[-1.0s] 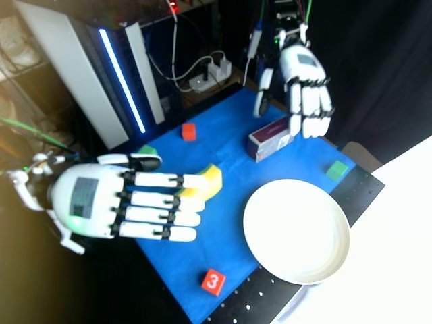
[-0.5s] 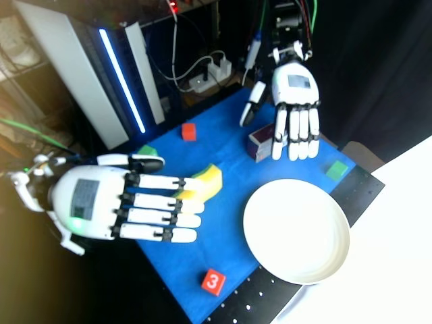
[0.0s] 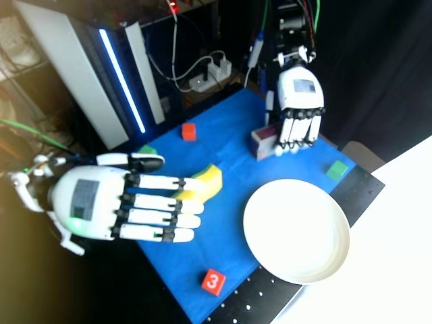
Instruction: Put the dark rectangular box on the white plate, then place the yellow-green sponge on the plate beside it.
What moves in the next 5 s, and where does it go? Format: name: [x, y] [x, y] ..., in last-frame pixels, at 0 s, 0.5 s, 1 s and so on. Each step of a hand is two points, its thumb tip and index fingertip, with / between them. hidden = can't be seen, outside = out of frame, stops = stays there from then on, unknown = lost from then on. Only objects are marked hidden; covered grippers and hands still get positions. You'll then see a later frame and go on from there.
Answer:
dark purple rectangular box: [277, 138] [289, 153] [306, 176] [306, 202] [295, 229] stops
yellow-green sponge: [198, 188] [198, 188] [198, 188] [198, 188] [198, 188] [198, 188] [198, 188] [198, 188] [201, 189] [220, 188] [247, 186]
left robot hand: [163, 162]/[203, 184] [164, 162]/[203, 185] [165, 163]/[205, 188] [167, 166]/[207, 188] [168, 167]/[207, 188] [167, 163]/[207, 185] [168, 165]/[210, 189] [181, 169]/[223, 187] [187, 182]/[223, 194] [206, 180]/[237, 188] [230, 173]/[269, 183]
right robot hand: [268, 128]/[279, 154] [278, 142]/[293, 167] [294, 167]/[323, 188] [294, 178]/[334, 207] [281, 172]/[339, 214] [269, 135]/[322, 158] [257, 108]/[306, 116] [255, 103]/[308, 106] stops

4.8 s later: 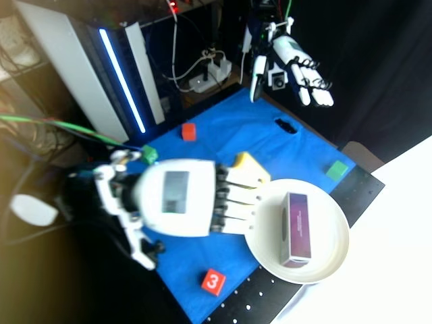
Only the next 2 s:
yellow-green sponge: [240, 182] [258, 191] [276, 199] stops
left robot hand: [226, 173]/[261, 182] [236, 173]/[282, 185] [246, 173]/[304, 189] [222, 149]/[283, 162] [208, 134]/[271, 145]

